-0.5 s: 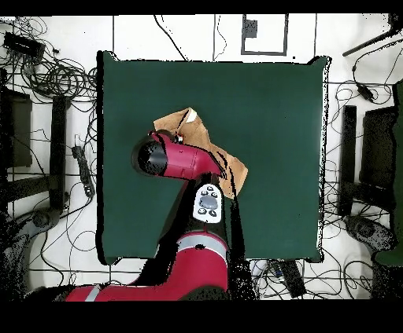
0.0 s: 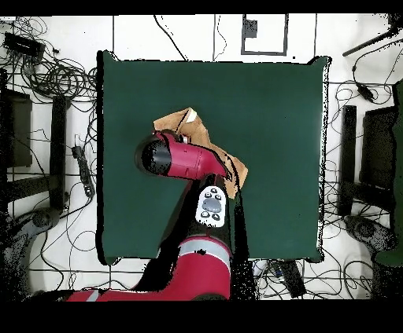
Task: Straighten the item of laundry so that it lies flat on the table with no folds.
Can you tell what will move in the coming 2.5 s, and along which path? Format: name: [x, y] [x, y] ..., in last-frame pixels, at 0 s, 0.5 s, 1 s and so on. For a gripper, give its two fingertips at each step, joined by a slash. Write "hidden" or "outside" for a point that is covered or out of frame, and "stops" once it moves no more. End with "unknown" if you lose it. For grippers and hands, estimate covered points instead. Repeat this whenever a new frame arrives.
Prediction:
gripper: [171, 134]/[183, 136] [176, 133]/[188, 135] [179, 132]/[192, 135] [180, 132]/[193, 134] [180, 132]/[192, 135] [179, 129]/[192, 131]

